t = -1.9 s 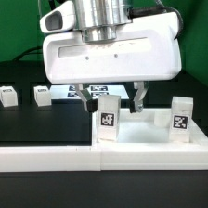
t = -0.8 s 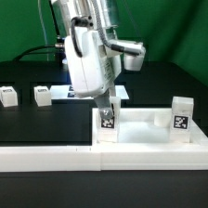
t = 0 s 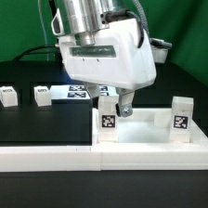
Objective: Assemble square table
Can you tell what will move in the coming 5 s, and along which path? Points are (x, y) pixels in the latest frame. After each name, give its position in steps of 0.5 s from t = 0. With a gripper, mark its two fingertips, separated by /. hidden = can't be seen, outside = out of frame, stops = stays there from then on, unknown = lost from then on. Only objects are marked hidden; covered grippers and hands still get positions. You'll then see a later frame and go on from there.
gripper: (101, 108)/(121, 115) (92, 110)/(133, 111) (95, 113)/(130, 113) (99, 112)/(112, 115) (114, 112)/(113, 117) (112, 111)/(114, 118) (106, 113)/(130, 118) (93, 115)/(135, 115) (101, 115)/(120, 115) (103, 112)/(117, 115) (109, 113)/(110, 118)

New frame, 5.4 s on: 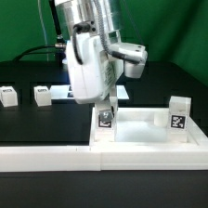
gripper: (111, 113)/(108, 119) (112, 112)/(103, 118) (123, 105)/(105, 116) (142, 76)/(128, 84) (143, 75)/(132, 83) (131, 71)/(136, 81) (126, 77)/(130, 86) (126, 93)/(130, 104) (128, 96)/(133, 110) (128, 94)/(128, 106) (131, 104)/(131, 116)

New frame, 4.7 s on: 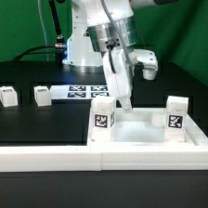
white table leg: (103, 119) (103, 119) (103, 118) (97, 116) (95, 116) (101, 119) (112, 118) (129, 114) (144, 105) (142, 97) (144, 93)
white table leg: (176, 119) (176, 119) (175, 118) (169, 118) (168, 118) (171, 115) (167, 107) (155, 97) (141, 89) (116, 84) (101, 82)
white square tabletop: (139, 131) (139, 131) (138, 130) (133, 129) (132, 128) (130, 127) (123, 125) (112, 122) (113, 118) (105, 115) (104, 117)
gripper: (129, 98)/(128, 110) (133, 106)/(133, 121) (132, 111)/(132, 117) (132, 113)/(132, 115) (132, 114)/(132, 115) (117, 107)/(118, 108) (107, 107)/(109, 108) (77, 111)/(79, 112) (74, 112)/(77, 112) (65, 117)/(68, 116) (79, 124)/(81, 123)

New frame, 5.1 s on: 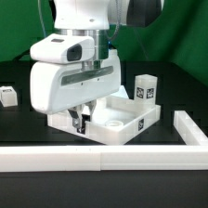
white table leg: (145, 93) (134, 90) (142, 92) (141, 92) (162, 94) (162, 95) stops
white table leg: (98, 82) hidden (85, 91) (85, 91) (105, 93) (105, 94) stops
white square tabletop: (104, 117) (96, 117) (114, 124) (113, 124) (140, 127) (139, 128) (138, 129) stops
gripper: (81, 126)/(83, 125) (77, 126)/(79, 125) (117, 134)/(117, 133) (115, 134)/(115, 133) (144, 137)/(143, 136) (143, 140)/(143, 139) (142, 142)/(139, 137) (143, 145)/(138, 135) (141, 144)/(136, 134) (99, 96)/(103, 93) (73, 92)/(93, 90)

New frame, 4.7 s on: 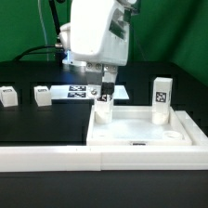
white table leg: (42, 96) (42, 96) (42, 96) (42, 96) (42, 96) (42, 96) (42, 96) (42, 96) (43, 95) (44, 94) (43, 91)
gripper: (96, 97)/(107, 94) (40, 78)/(66, 78) (29, 76)/(65, 76) (25, 77)/(60, 76) (30, 80)/(64, 77) (24, 87)/(54, 84) (30, 91)/(59, 87) (30, 97)/(58, 93) (33, 98)/(60, 93) (40, 97)/(52, 95) (40, 97)/(52, 95)

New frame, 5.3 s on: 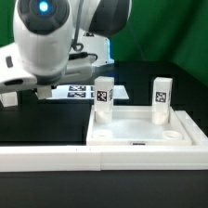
white table leg: (42, 89) (51, 72) (59, 56) (75, 46) (113, 60) (123, 65) (144, 74) (163, 76) (171, 85) (173, 97) (173, 105)
gripper: (36, 90)/(49, 87) (43, 68)/(57, 66) (51, 51)/(67, 49) (56, 38)/(73, 38) (113, 52)/(132, 51) (108, 51)/(127, 52) (150, 62)/(169, 61) (158, 61)/(177, 59) (161, 74)/(179, 72) (164, 85)/(182, 83) (162, 95)/(180, 94)

